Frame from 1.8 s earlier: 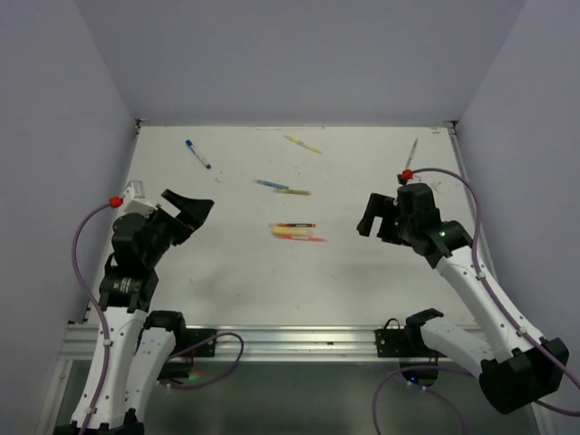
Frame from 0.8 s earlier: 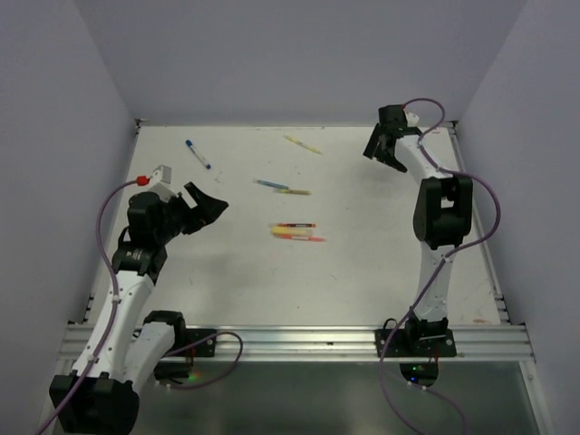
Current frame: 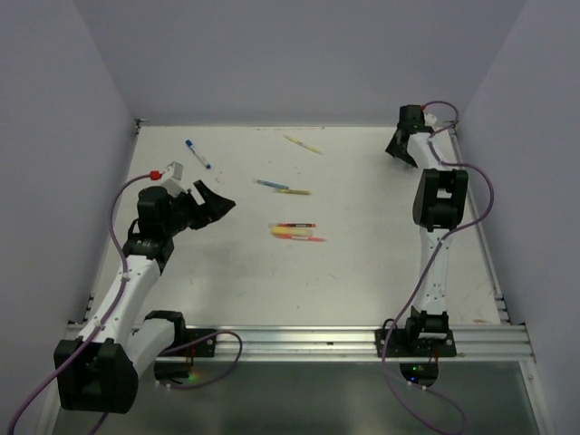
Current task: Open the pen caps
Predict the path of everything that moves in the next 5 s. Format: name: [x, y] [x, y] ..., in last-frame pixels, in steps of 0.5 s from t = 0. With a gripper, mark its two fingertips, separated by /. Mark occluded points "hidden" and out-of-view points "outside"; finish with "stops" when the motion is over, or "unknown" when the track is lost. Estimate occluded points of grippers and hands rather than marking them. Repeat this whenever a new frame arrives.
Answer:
thin green and white pen: hidden hidden hidden [335, 206] [305, 241] [295, 248] [291, 247] [290, 246] [289, 247] [287, 250] hidden
clear pen cap: hidden hidden hidden [329, 188] [291, 223] [279, 230] [276, 229] [276, 228] hidden hidden [257, 208]
robot's left gripper: [216, 210]/[233, 202] [217, 212]/[234, 206] [219, 215]/[236, 210] [229, 222]/[240, 217] [256, 233]/[265, 228] [269, 224]/[276, 219] [275, 226]/[280, 223] [279, 224]/[279, 223] [280, 225]/[280, 225] [278, 228]/[279, 228] [265, 208]/[265, 208]
robot's right gripper: [396, 156]/[414, 165] [405, 160]/[410, 162] [401, 172]/[402, 172] [332, 223]/[333, 223] [313, 256]/[313, 256] [304, 261]/[305, 260] [299, 258]/[300, 258] [298, 255]/[298, 255] [288, 253]/[294, 250] [282, 254]/[282, 253] [295, 254]/[297, 253]

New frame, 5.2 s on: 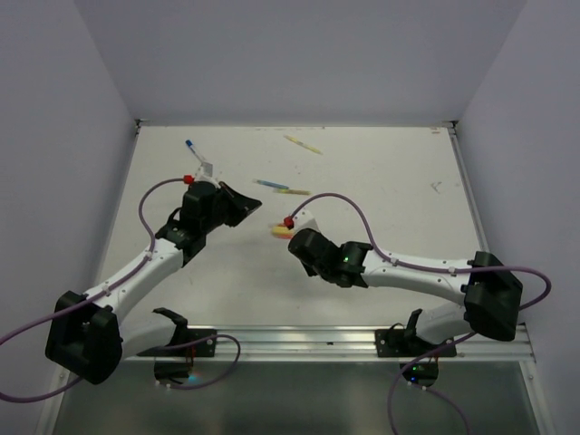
thin green and white pen: hidden [317, 245] [341, 213] [358, 189] [372, 176] [382, 181] [388, 186] stops
robot's left gripper: [258, 203]/[258, 203] [260, 208]/[261, 208] [232, 199]/[232, 199] [208, 212]/[209, 212] [207, 201]/[207, 201] [201, 196]/[201, 196] [200, 195]/[200, 195] [197, 193]/[199, 193] [194, 192]/[201, 191] [193, 191]/[204, 189] [201, 196]/[218, 193]
robot's right gripper: [307, 257]/[309, 256] [304, 251]/[305, 250] [346, 195]/[347, 195] [371, 181]/[372, 181] [369, 175]/[370, 175] [376, 181]/[378, 181] [387, 188]/[389, 188] [385, 188]/[391, 188] [385, 188]/[391, 188] [379, 187]/[395, 187] [371, 176]/[393, 175]

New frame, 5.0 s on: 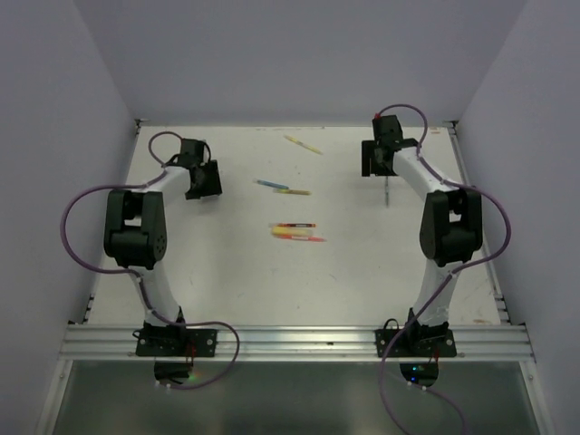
thin yellow pen: [304, 145] [304, 145] [304, 145] [304, 145] hidden [304, 145] [304, 145] [303, 145] [301, 146] [295, 148] [296, 159]
robot's left gripper: [201, 196]/[218, 193] [188, 193]/[209, 186] [209, 209]/[226, 201] [211, 209]/[227, 201] [206, 203]/[222, 195] [213, 199]/[228, 193] [215, 195]/[229, 190] stops
robot's right gripper: [369, 174]/[392, 173] [320, 196]/[340, 188] [306, 193]/[320, 183] [293, 206]/[307, 195] [291, 154]/[310, 142] [299, 147]/[321, 132] [298, 158]/[318, 146] [299, 161]/[318, 149] [302, 160]/[315, 153] [299, 160]/[303, 158] [299, 162]/[300, 162]

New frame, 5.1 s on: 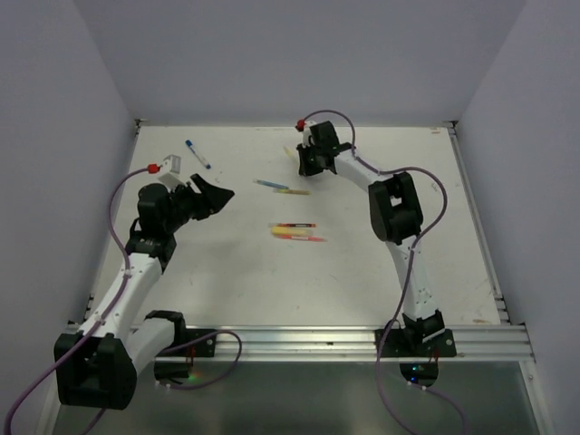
thin yellow pen: [296, 162] [302, 196] [308, 223] [308, 233] [307, 239] [306, 239] [307, 236] [307, 236] [313, 251] [338, 240] [380, 192]
clear pen cap: [286, 150] [292, 181] [296, 206] [294, 216] [294, 222] hidden hidden hidden hidden [255, 169] hidden
robot's left gripper: [219, 197]/[232, 192] [230, 204]/[239, 199] [257, 219]/[265, 215] [282, 224]/[291, 220] [292, 216]/[300, 212] [298, 215]/[302, 213] [302, 212]/[302, 212] [303, 215]/[304, 215] [294, 206]/[294, 206] [252, 173]/[252, 172] [206, 202]/[206, 202]
robot's right gripper: [301, 173]/[302, 173] [306, 208]/[307, 208] [322, 244]/[323, 243] [325, 255]/[325, 254] [323, 259]/[324, 259] [321, 258]/[322, 258] [320, 255]/[321, 254] [307, 249]/[313, 246] [300, 252]/[301, 251] [326, 249]/[328, 249] [380, 193]/[382, 193]

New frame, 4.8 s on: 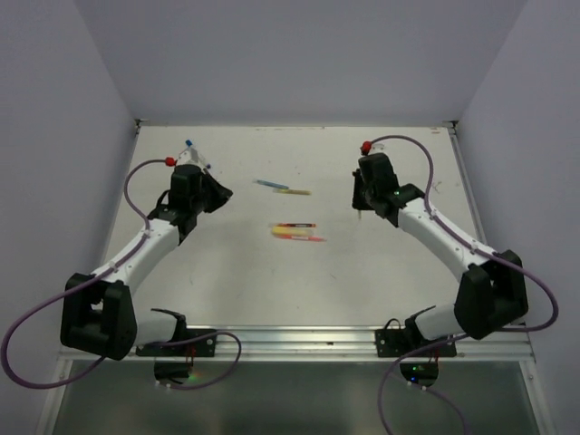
thin yellow pen: [360, 197] [396, 187] [397, 185] [396, 186] [396, 186] [396, 187] [396, 187] [395, 187] stops
clear pen cap: hidden [205, 193] [205, 193] [205, 193] [205, 193] [205, 193] [206, 193] [212, 192] [221, 190] [225, 189] [226, 188]
clear pen cap: hidden hidden hidden [190, 194] [194, 194] [197, 193] [202, 192] [209, 190] [214, 190] stops
robot's left gripper: [229, 193]/[230, 192] [185, 209]/[185, 209] [179, 203]/[179, 202] [189, 191]/[189, 191] [194, 189]/[194, 189] [195, 189]/[200, 185] [195, 190]/[204, 183] [193, 192]/[204, 185] [194, 194]/[205, 187] [195, 198]/[207, 191] [191, 176]/[203, 168]
robot's right gripper: [355, 200]/[358, 200] [393, 188]/[395, 188] [397, 188]/[399, 188] [395, 186]/[397, 187] [394, 187]/[396, 187] [393, 187]/[396, 187] [393, 187]/[396, 187] [393, 187]/[396, 187] [390, 188]/[396, 189] [388, 187]/[396, 188] [365, 169]/[375, 168]

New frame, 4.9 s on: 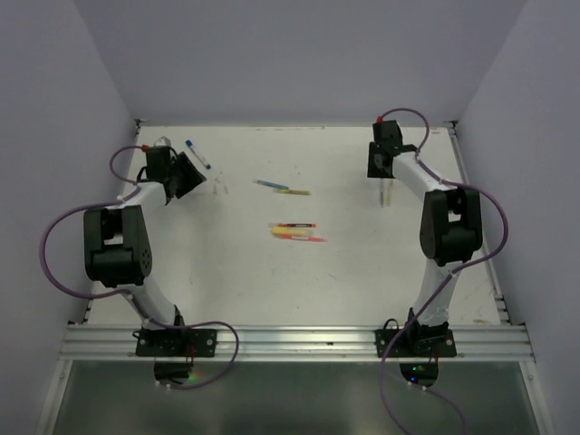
white marker with blue cap: [198, 154] [198, 154] [198, 154] [198, 154] [197, 153] [190, 142] [214, 172] [242, 201] [247, 205] [250, 210] [257, 224]
robot's left gripper: [193, 186]/[204, 178] [188, 159]/[199, 151] [202, 161]/[215, 154] [200, 166]/[213, 159] [202, 164]/[205, 163] [196, 170]/[197, 169] [221, 182]/[221, 182] [242, 217]/[242, 217] [245, 222]/[245, 222] [246, 224]/[246, 224] [234, 200]/[243, 200]
robot's right gripper: [374, 175]/[385, 175] [340, 168]/[350, 167] [344, 171]/[355, 169] [345, 167]/[355, 166] [346, 165]/[356, 163] [342, 171]/[359, 170] [307, 194]/[320, 196] [276, 200]/[283, 200] [248, 206]/[254, 207] [239, 204]/[240, 204] [251, 224]/[253, 223]

